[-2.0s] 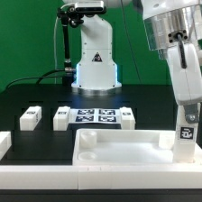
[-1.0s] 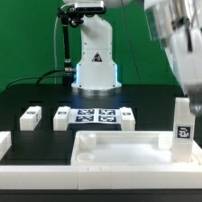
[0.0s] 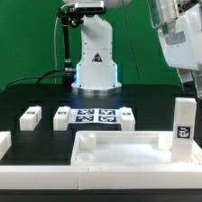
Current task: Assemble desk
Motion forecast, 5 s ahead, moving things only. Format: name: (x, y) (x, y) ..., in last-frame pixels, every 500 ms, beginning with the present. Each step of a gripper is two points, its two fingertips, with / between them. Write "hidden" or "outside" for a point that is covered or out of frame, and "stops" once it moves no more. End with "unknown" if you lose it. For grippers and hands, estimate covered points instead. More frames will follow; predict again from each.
gripper: (191, 92)/outside (181, 86)/outside (174, 92)/outside (137, 109)/(169, 106) (131, 112)/(161, 109) (119, 114)/(148, 110) (118, 117)/(146, 114) (115, 122)/(143, 119) (115, 122)/(142, 120) (119, 122)/(136, 121) (122, 121)/(134, 121)

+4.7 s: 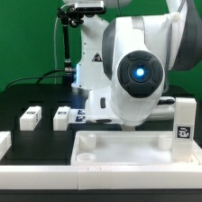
white desk leg: (128, 119) (128, 119) (123, 106) (112, 91) (107, 82) (97, 88) (92, 90) (86, 98) (88, 112) (87, 119) (87, 122)
gripper: (122, 121)/(133, 121) (122, 121)/(134, 121) (118, 101)/(131, 99) (104, 94)/(118, 93) (97, 78)/(111, 75) (85, 78)/(100, 76) (86, 71)/(103, 69) (77, 82)/(95, 82) (79, 94)/(97, 94) (78, 101)/(96, 101) (75, 102)/(92, 103)

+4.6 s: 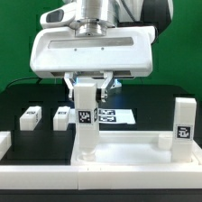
white desk leg: (184, 130) (183, 129) (182, 127) (181, 126) (181, 126) (181, 126) (181, 126) (181, 126) (181, 126) (181, 126) (185, 129)
white desk leg: (87, 120) (87, 122) (88, 125) (88, 126) (88, 126) (88, 126) (88, 126) (88, 126) (87, 127) (87, 127) (89, 126)
white desk top: (134, 151) (133, 150) (132, 149) (132, 149) (132, 149) (132, 149) (132, 149) (132, 149) (131, 149) (131, 149) (135, 151)
gripper: (78, 100)/(96, 100) (74, 103)/(91, 103) (79, 111)/(97, 111) (80, 111)/(98, 112) (70, 110)/(108, 112) (70, 110)/(108, 112) (70, 112)/(108, 113) (76, 110)/(115, 108) (68, 111)/(106, 110) (80, 110)/(94, 111) (88, 109)/(92, 112)

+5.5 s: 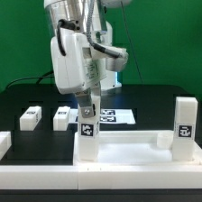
white desk leg: (89, 128) (89, 129) (89, 129) (89, 129) (88, 129) (87, 129) (87, 130) (87, 130) (87, 130) (82, 129) (83, 129)
gripper: (95, 111)/(89, 116) (87, 113)/(101, 119) (77, 115)/(109, 116) (75, 116)/(106, 116) (81, 116)/(96, 117) (93, 115)/(94, 119) (92, 115)/(96, 120) (82, 115)/(110, 116) (65, 117)/(105, 115) (69, 119)/(94, 117) (77, 118)/(91, 118)

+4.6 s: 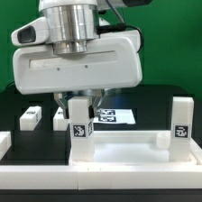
white desk leg: (181, 129) (183, 130) (186, 130) stops
white desk leg: (81, 129) (84, 129) (86, 129) (88, 130) stops
gripper: (73, 119)/(90, 118) (79, 117)/(92, 119) (86, 116)/(87, 120) (90, 115)/(88, 123) (79, 116)/(101, 120) (72, 118)/(107, 119) (81, 118)/(98, 119) (84, 116)/(90, 120) (92, 117)/(88, 121) (91, 116)/(90, 122) (82, 115)/(105, 120)

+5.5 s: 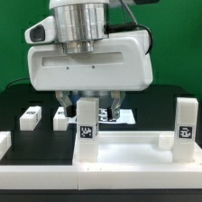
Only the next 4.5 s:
gripper: (73, 117)/(109, 119) (76, 117)/(96, 119) (75, 116)/(92, 119) (72, 111)/(94, 114) (78, 96)/(112, 98) (90, 93)/(123, 95) (113, 90)/(137, 94) (113, 91)/(136, 95) (116, 103)/(127, 110) (116, 106)/(127, 114)

